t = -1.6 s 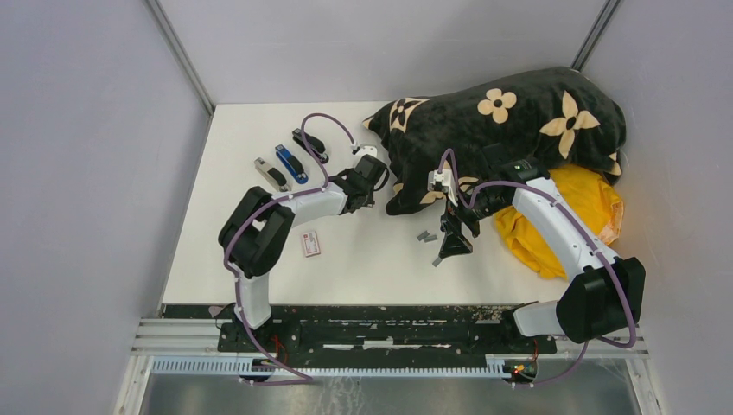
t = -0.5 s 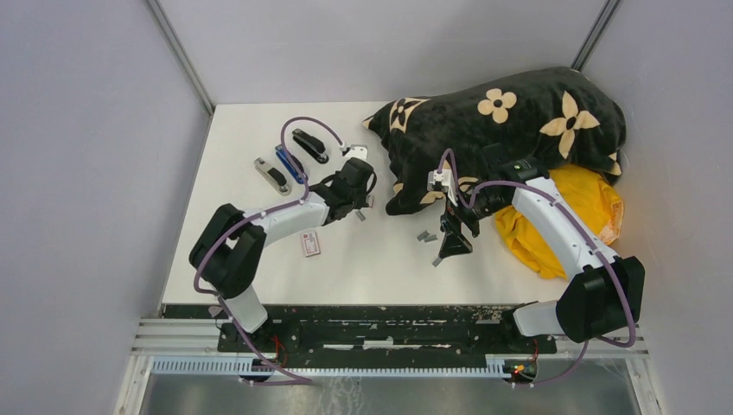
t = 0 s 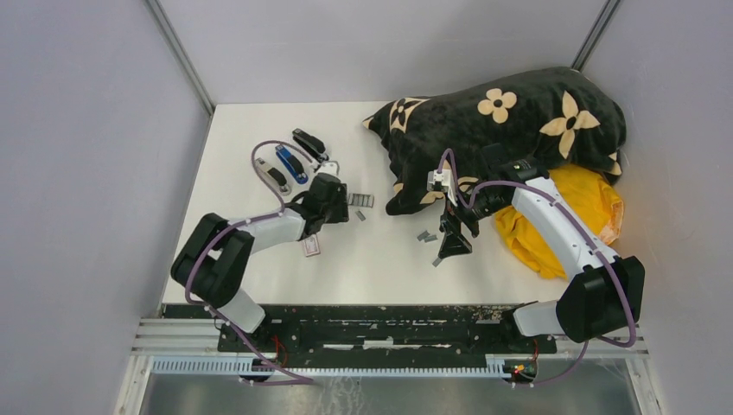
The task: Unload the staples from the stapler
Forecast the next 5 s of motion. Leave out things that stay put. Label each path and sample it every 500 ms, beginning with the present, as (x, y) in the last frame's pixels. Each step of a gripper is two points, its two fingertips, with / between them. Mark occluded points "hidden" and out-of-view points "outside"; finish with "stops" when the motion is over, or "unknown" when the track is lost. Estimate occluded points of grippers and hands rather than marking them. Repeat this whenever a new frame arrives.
robot's left gripper: (332, 211)/(347, 210) (342, 184)/(359, 182) (357, 186)/(366, 184) (357, 197)/(366, 196) (343, 195)/(358, 193) (335, 202)/(353, 199) (324, 204)/(348, 201) (331, 214)/(352, 207) (338, 224)/(363, 214) (348, 219)/(367, 213) (354, 220)/(367, 216)
robot's right gripper: (438, 255)/(439, 230) (437, 256)/(438, 231) (436, 258)/(435, 233) (435, 259)/(434, 234) (434, 260)/(433, 235) (433, 261)/(432, 235) (428, 258)/(426, 232) (420, 246)/(420, 219) stops

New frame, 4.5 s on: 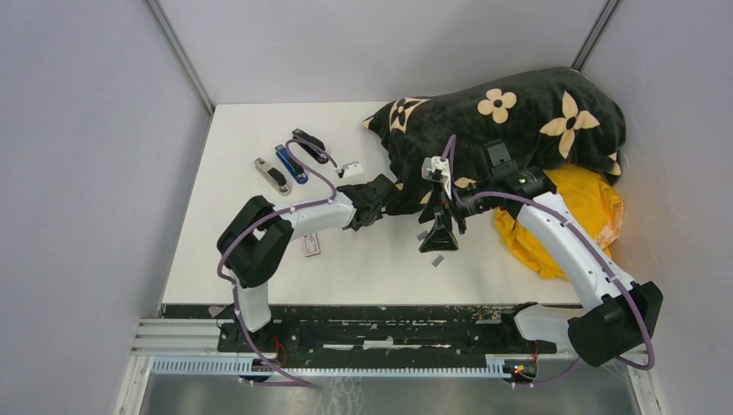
robot's left gripper: (349, 219)/(367, 213) (354, 220)/(366, 216) (359, 220)/(362, 219) (373, 235)/(376, 235) (358, 232)/(376, 231) (339, 205)/(356, 200) (344, 206)/(357, 201) (348, 206)/(356, 203) stops

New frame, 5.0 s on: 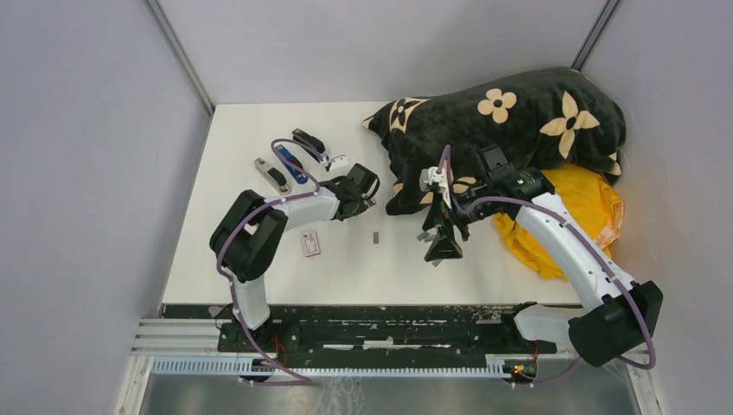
small tray of staple strips: (364, 205) (364, 205) (364, 205) (364, 205) (365, 206) (366, 209) (362, 216) (360, 231) (359, 234) (359, 234) hidden
robot's left gripper: (350, 209)/(356, 206) (349, 208)/(355, 205) (350, 208)/(355, 206) (351, 208)/(356, 207) (353, 208)/(355, 208) (352, 211)/(352, 211) (346, 220)/(346, 220) (344, 233)/(344, 233) (343, 231)/(345, 230) (346, 223)/(361, 224) (372, 235)/(389, 240)

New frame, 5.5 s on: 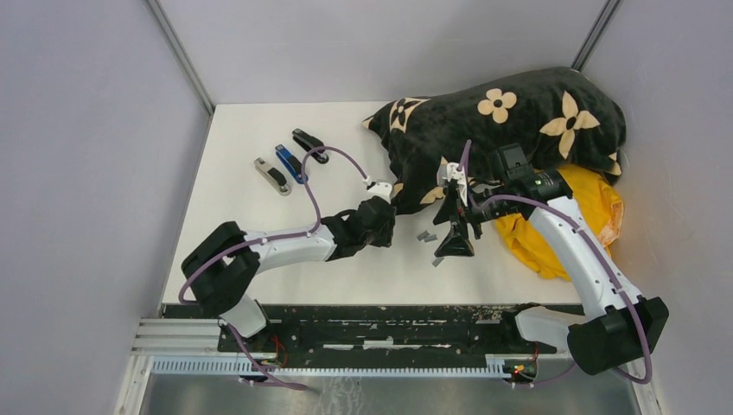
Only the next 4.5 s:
robot's left gripper: (379, 230)/(391, 233) (375, 233)/(387, 236) (375, 235)/(385, 238) (375, 239)/(383, 241) (378, 240)/(381, 240) (377, 243)/(379, 243) (396, 228)/(397, 228) (402, 223)/(402, 224) stops
robot's right gripper: (434, 252)/(433, 222) (433, 251)/(432, 223) (433, 251)/(432, 223) (433, 251)/(432, 223) (433, 252)/(432, 224) (427, 249)/(427, 224) (415, 217)/(415, 197) (412, 216)/(410, 199) (406, 216)/(404, 205) (405, 220)/(402, 211)

